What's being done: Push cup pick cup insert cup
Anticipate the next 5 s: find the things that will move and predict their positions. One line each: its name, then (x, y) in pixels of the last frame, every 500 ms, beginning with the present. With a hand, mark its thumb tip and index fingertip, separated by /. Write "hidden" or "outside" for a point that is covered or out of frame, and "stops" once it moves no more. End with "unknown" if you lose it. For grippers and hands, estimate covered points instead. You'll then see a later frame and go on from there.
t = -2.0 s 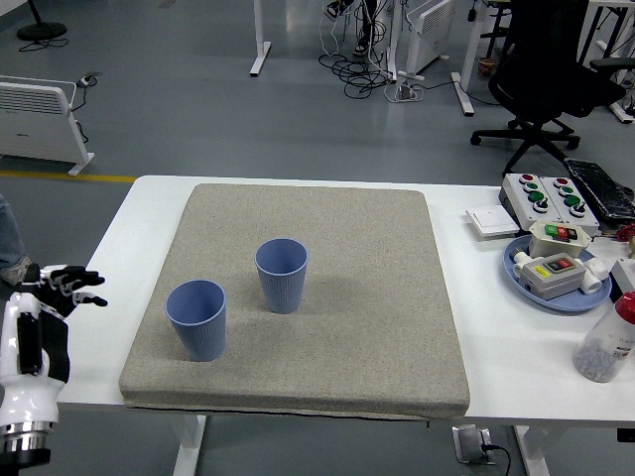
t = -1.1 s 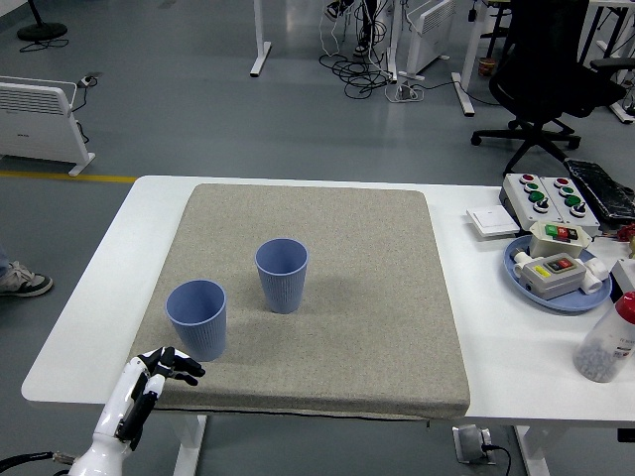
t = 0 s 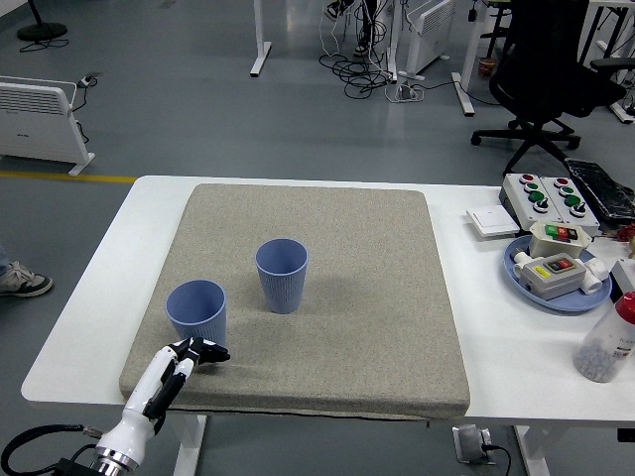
blue ribbed cup: (197, 319) (196, 310) (201, 295) (200, 283) (199, 271) (200, 265) (201, 259) (203, 251) stops
black and white robot hand: (198, 339)/(217, 347) (195, 329)/(213, 336) (203, 309)/(220, 317) (206, 294)/(223, 301) (200, 279)/(217, 287) (200, 273)/(217, 282) (200, 264)/(217, 274) (199, 251)/(217, 261) (206, 246)/(223, 257) (201, 239)/(219, 250) (205, 214)/(221, 214)

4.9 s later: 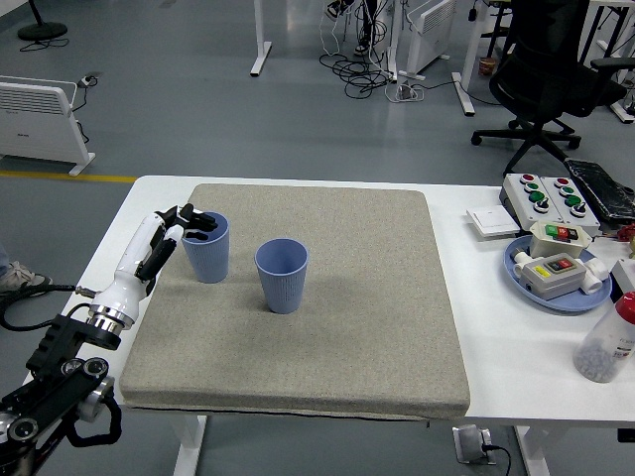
blue ribbed cup: (282, 276) (282, 276) (282, 276) (282, 276) (280, 277) (288, 270) (288, 221) (209, 179) (196, 194) (195, 201) (193, 208)
black and white robot hand: (189, 205)/(208, 216) (265, 250)/(271, 207) (300, 291)/(308, 221) (294, 294)/(306, 226) (292, 293)/(301, 236) (301, 285)/(308, 234) (301, 238)/(309, 183) (228, 190)/(226, 139) (214, 202)/(212, 155) (212, 207)/(209, 161) (210, 214)/(207, 169)

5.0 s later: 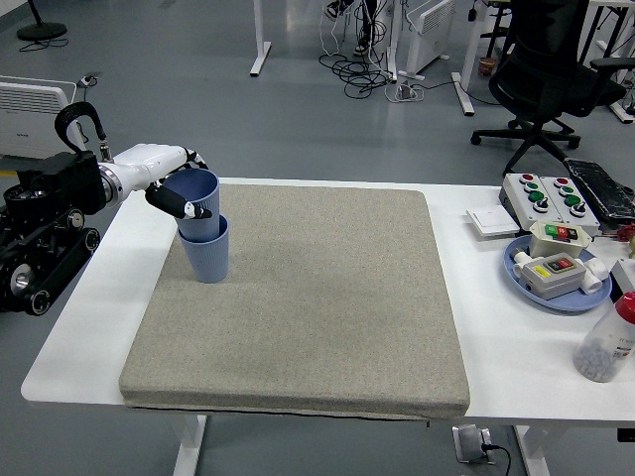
blue ribbed cup: (193, 208) (202, 233) (203, 238) stops
black and white robot hand: (210, 214)/(207, 169) (210, 218)/(206, 156) (199, 150)/(174, 108) (129, 154)/(148, 154) (102, 198)/(131, 198) (94, 236)/(120, 228) (92, 249)/(116, 242) (90, 250)/(114, 243) (93, 250)/(117, 243) (96, 253)/(119, 247) (98, 255)/(121, 250)

